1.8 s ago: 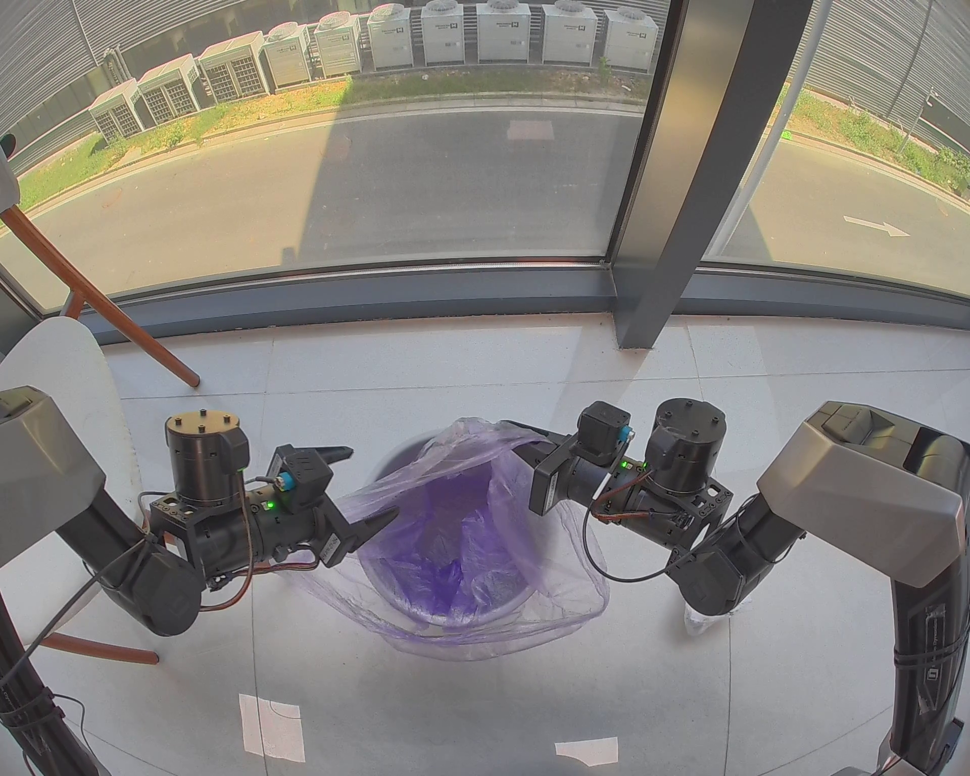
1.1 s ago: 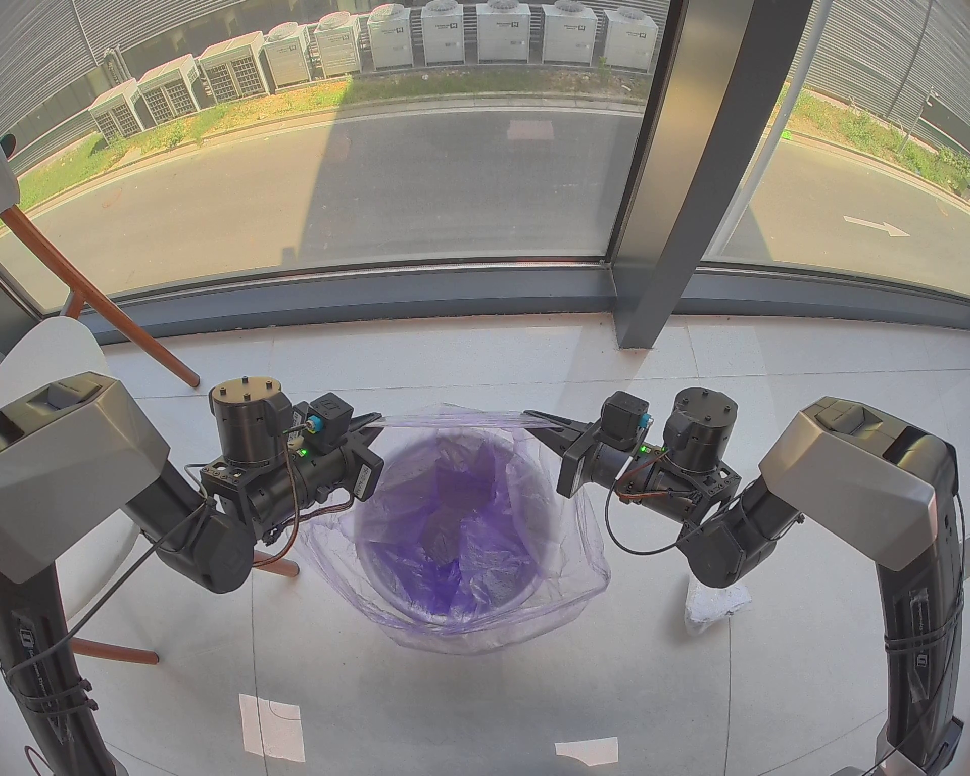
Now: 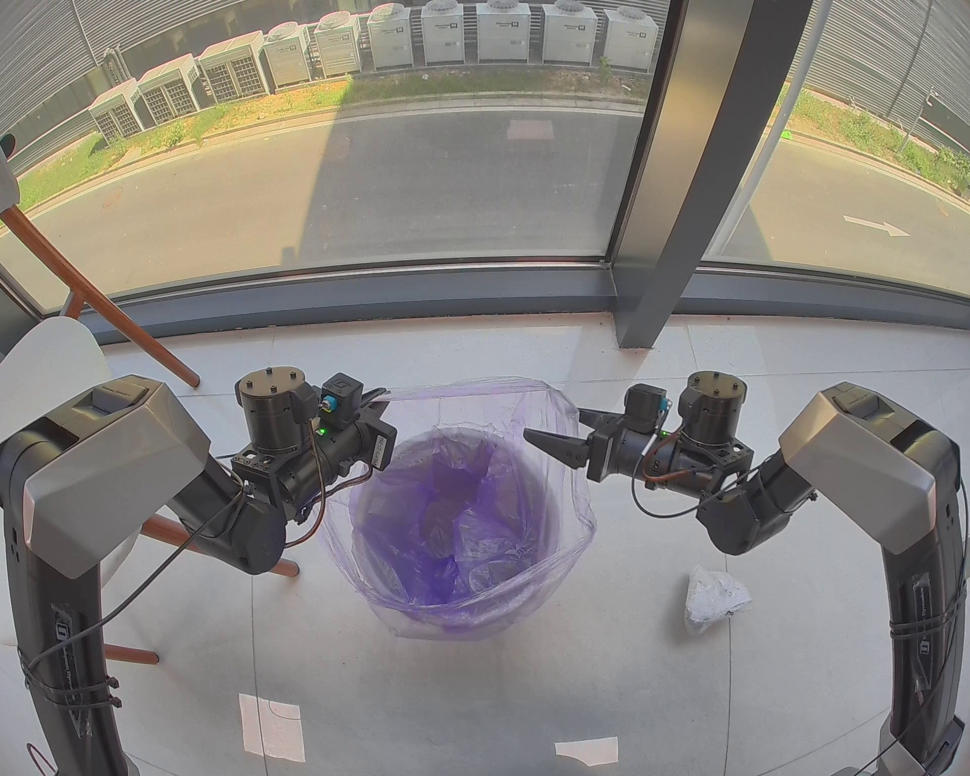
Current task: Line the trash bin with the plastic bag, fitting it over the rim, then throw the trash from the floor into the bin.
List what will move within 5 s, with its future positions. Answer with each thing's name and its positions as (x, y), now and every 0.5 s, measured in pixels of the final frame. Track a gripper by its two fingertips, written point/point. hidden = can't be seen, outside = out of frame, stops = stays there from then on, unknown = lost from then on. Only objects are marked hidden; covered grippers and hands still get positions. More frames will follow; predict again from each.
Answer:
purple plastic bag: (456, 511) (455, 511) (453, 511) (452, 511) (452, 511) (452, 511) (452, 511) (453, 512) (458, 517) (458, 533) (455, 532)
robot's left gripper: (379, 394)/(382, 395) (345, 379)/(415, 403) (333, 378)/(406, 398) (299, 468)/(376, 469) (346, 607)/(407, 541) (362, 563)/(419, 487) (272, 492)/(347, 466) (282, 459)/(350, 440) (302, 464)/(365, 446) (334, 484)/(337, 483) (324, 480)/(327, 479)
robot's right gripper: (531, 434)/(570, 415) (593, 519)/(625, 503) (565, 538)/(600, 545) (559, 540)/(597, 549) (565, 535)/(606, 547) (561, 440)/(602, 461) (558, 385)/(600, 405) (554, 423)/(597, 435) (560, 444)/(602, 455) (553, 465)/(595, 475) (556, 465)/(597, 474)

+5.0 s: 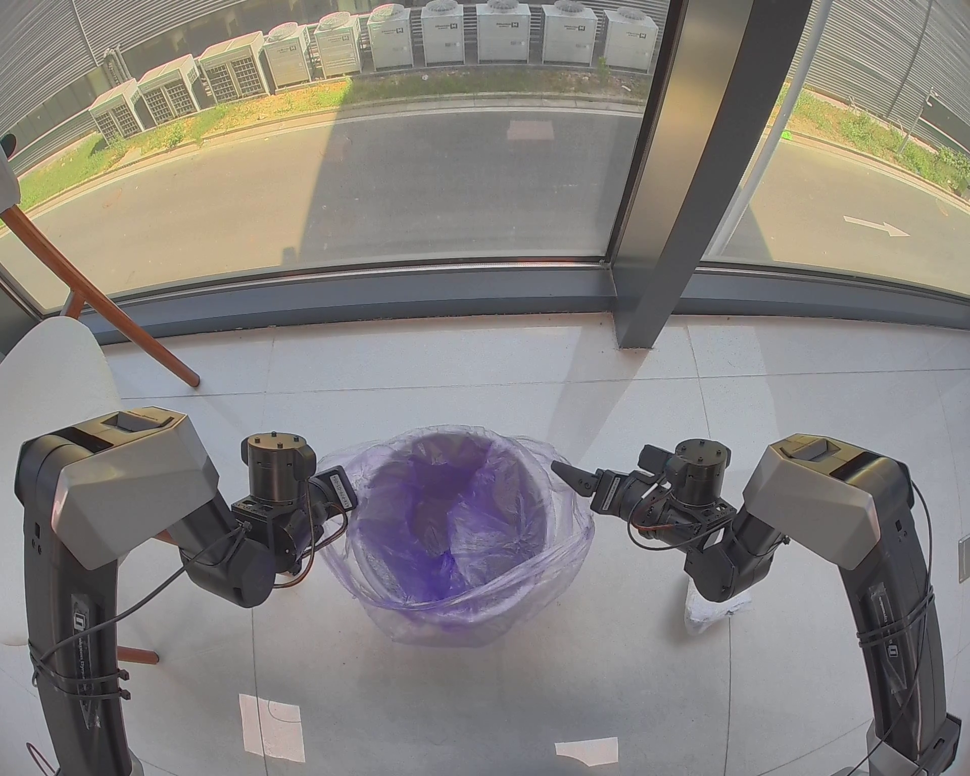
purple plastic bag: (455, 532) (452, 534) (449, 535) (449, 536) (437, 539) (425, 541) stops
robot's left gripper: (324, 480)/(327, 479) (304, 492)/(306, 490) (292, 512)/(293, 509) (302, 545)/(304, 543) (282, 568)/(285, 566) (243, 572)/(247, 570) (263, 619)/(267, 618) (269, 616)/(273, 614) (244, 612)/(281, 589) (227, 605)/(283, 558) (255, 690)/(330, 667)
robot's right gripper: (556, 465)/(597, 474) (584, 488)/(620, 501) (610, 496)/(645, 511) (637, 471)/(673, 488) (682, 439)/(712, 459) (689, 444)/(722, 456) (695, 450)/(729, 463) (702, 447)/(735, 461) (706, 452)/(739, 466) (709, 465)/(742, 478) (708, 480)/(742, 492)

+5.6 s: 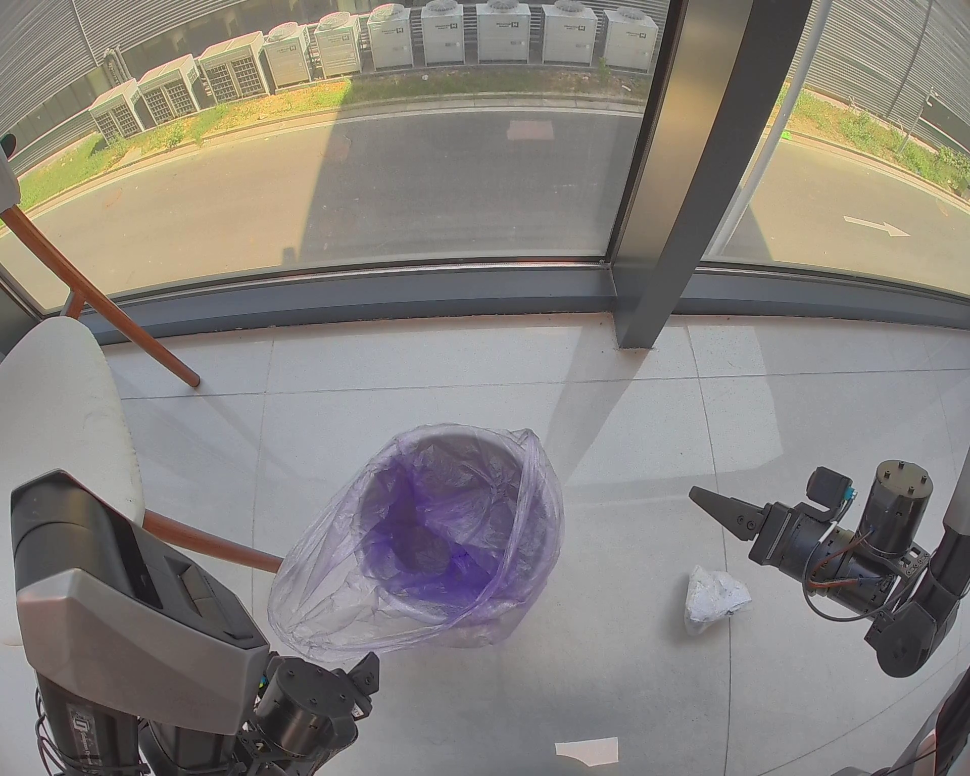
purple plastic bag: (429, 547) (430, 547) (435, 543) (437, 539) (439, 535) (439, 535) (438, 535) (440, 537) (442, 540) (444, 543) (453, 537)
robot's left gripper: (297, 686)/(364, 658) (277, 675)/(336, 641) (285, 659)/(344, 631) (297, 634)/(357, 604) (301, 601)/(363, 565) (300, 595)/(363, 557) (301, 593)/(362, 553) (298, 592)/(359, 551) (299, 594)/(360, 553) (297, 633)/(360, 601) (317, 628)/(383, 600)
robot's right gripper: (695, 494)/(731, 506) (688, 504)/(725, 514) (694, 501)/(732, 512) (577, 567)/(629, 559) (468, 563)/(541, 565) (441, 551)/(518, 555) (440, 557)/(514, 562) (470, 551)/(473, 551) (523, 554)/(527, 554) (547, 625)/(550, 625) (564, 607)/(567, 607)

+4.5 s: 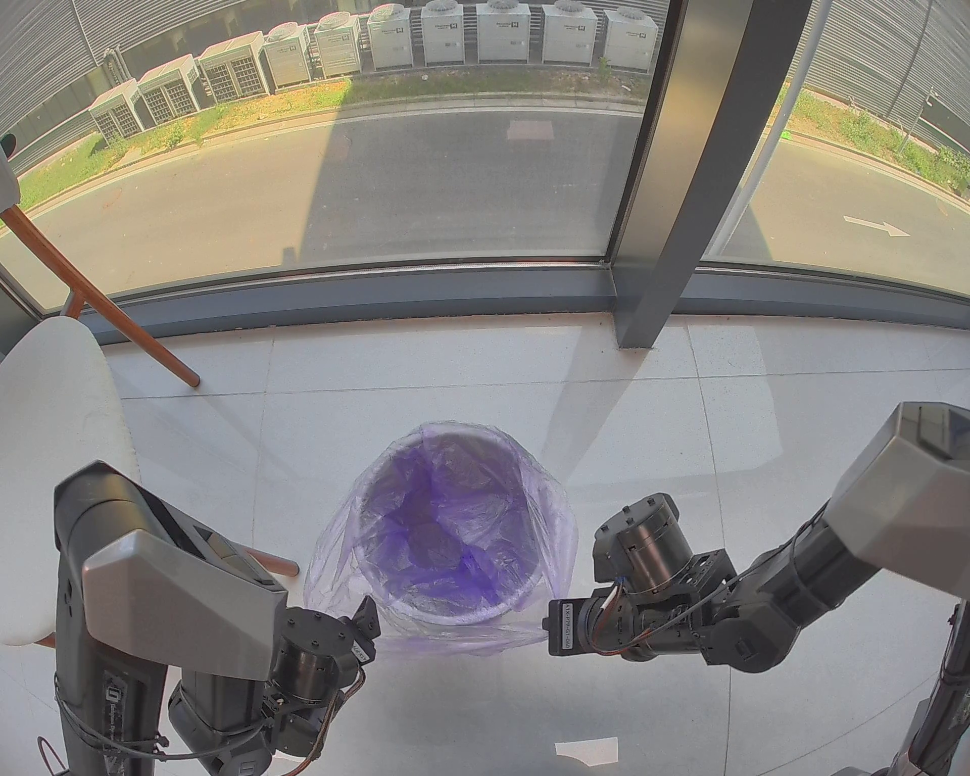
purple plastic bag: (444, 543) (453, 537) (459, 533) (465, 529) (471, 526) (467, 527) (465, 528) (465, 530) (465, 530) (465, 520) (463, 468)
round trash bin: (453, 526) (458, 523) (465, 521) (472, 520) (479, 518) (466, 521) (461, 521) (461, 521) (461, 521) (460, 510) (459, 456)
crumpled white trash: hidden hidden hidden hidden (714, 599) hidden hidden (714, 599) (714, 599) (713, 590) (709, 549)
robot's left gripper: (297, 633)/(360, 601) (317, 628)/(383, 600) (326, 615)/(394, 591) (328, 614)/(398, 591) (331, 617)/(401, 594) (328, 634)/(398, 615) (285, 633)/(349, 610) (284, 638)/(348, 614) (268, 629)/(330, 593) (246, 578)/(286, 519) (229, 576)/(260, 512)
robot's right gripper: (547, 625)/(550, 625) (564, 607)/(567, 607) (576, 528)/(578, 528) (595, 510)/(598, 511) (586, 527)/(589, 529) (584, 567)/(587, 568) (600, 580)/(605, 581) (574, 546)/(633, 569) (644, 515)/(700, 543) (754, 523)/(807, 520) (713, 565)/(765, 558)

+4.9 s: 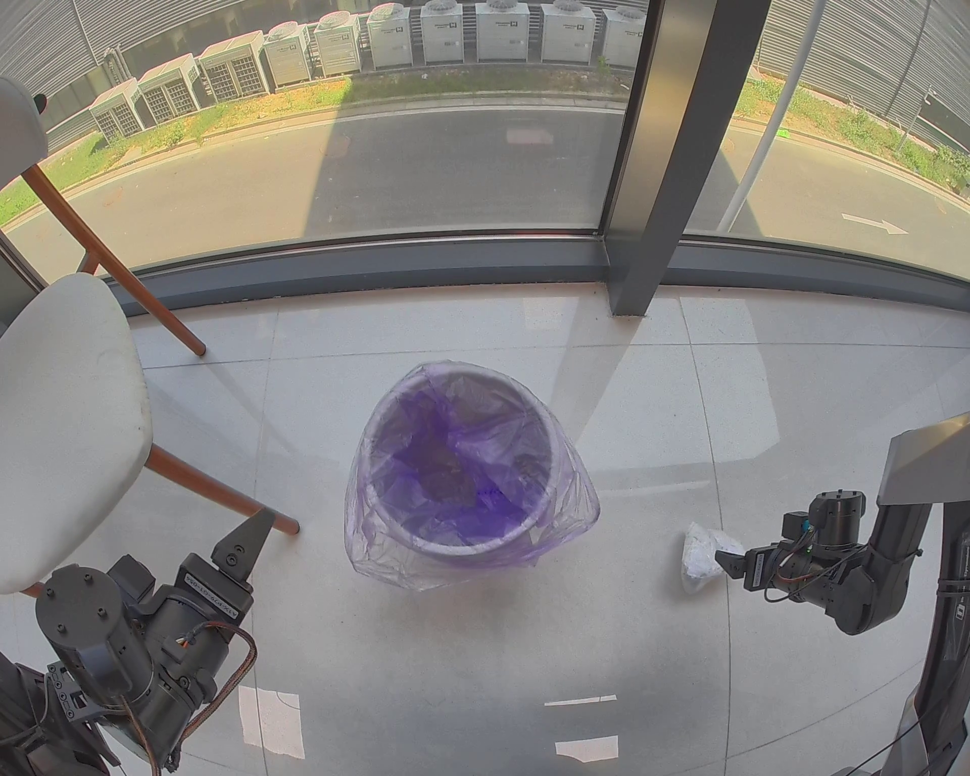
purple plastic bag: (464, 477) (462, 432) stops
round trash bin: (459, 465) (459, 418) stops
crumpled white trash: (709, 556) (706, 521) (706, 519) (705, 520) (704, 523) (708, 512) (697, 471) (581, 376) (455, 277) (444, 330) (440, 373)
robot's left gripper: (231, 579)/(265, 516) (212, 560)/(232, 490) (209, 556)/(225, 485) (195, 549)/(208, 475) (195, 551)/(206, 476) (194, 559)/(210, 486) stops
robot's right gripper: (720, 556)/(772, 550) (704, 573)/(755, 567) (691, 543)/(742, 538) (689, 511)/(737, 505) (687, 521)/(733, 515) (709, 525)/(715, 524) (715, 454)/(721, 454) (570, 366)/(577, 366) (468, 266)/(476, 265) (443, 329)/(450, 327) (456, 367)/(462, 364)

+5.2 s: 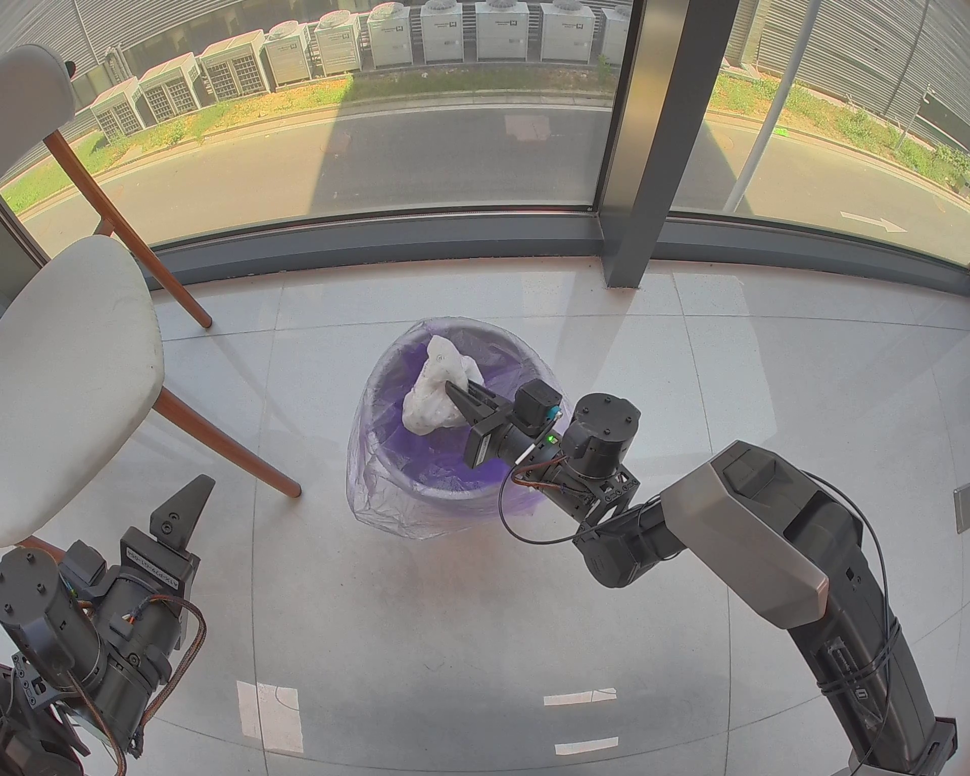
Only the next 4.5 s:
crumpled white trash: (441, 388) (453, 450) (455, 454) stops
robot's left gripper: (190, 558)/(204, 484) (178, 552)/(190, 477) (173, 548)/(182, 471) (149, 529)/(171, 463) (89, 511)/(126, 462) (52, 604)/(105, 596) (75, 659)/(147, 709) (54, 654)/(124, 690) (42, 652)/(112, 684) (41, 652)/(110, 683)
robot's right gripper: (452, 384)/(459, 381) (430, 401)/(490, 373) (474, 328)/(541, 307) (670, 335)/(731, 323) (872, 440)/(918, 420) (920, 591)/(968, 556) (909, 652)/(962, 615) stops

